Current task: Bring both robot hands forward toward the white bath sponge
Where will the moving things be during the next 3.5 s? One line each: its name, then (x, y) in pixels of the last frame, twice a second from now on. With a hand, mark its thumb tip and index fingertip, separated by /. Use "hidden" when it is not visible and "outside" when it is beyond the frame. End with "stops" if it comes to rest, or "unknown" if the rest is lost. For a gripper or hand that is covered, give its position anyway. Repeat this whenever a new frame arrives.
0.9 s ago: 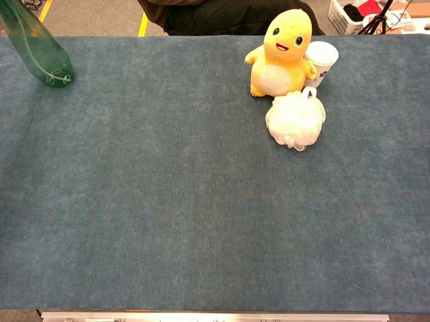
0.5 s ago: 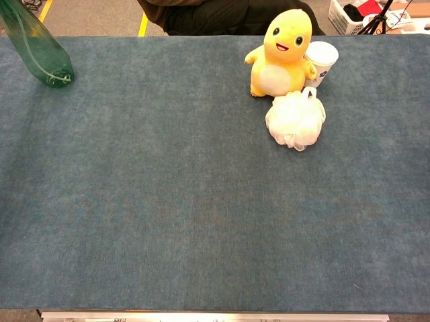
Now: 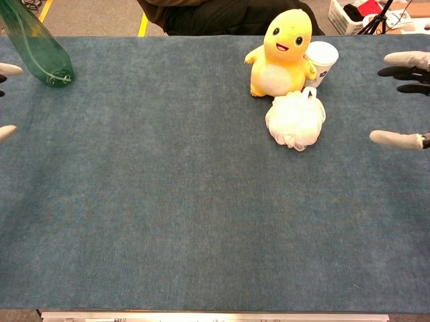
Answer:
left hand: (15, 128)/(21, 71) (68, 120)/(85, 78) (93, 125)/(108, 93) (112, 135)/(127, 106) (126, 143)/(140, 113) (135, 145)/(148, 116) (140, 147)/(153, 118) (141, 148)/(154, 118)
right hand: (372, 135)/(386, 59) (309, 135)/(314, 85) (265, 136)/(273, 100) (233, 140)/(244, 111) (224, 143)/(238, 117) (221, 145)/(234, 119) (219, 147)/(232, 122) (218, 148)/(232, 123)

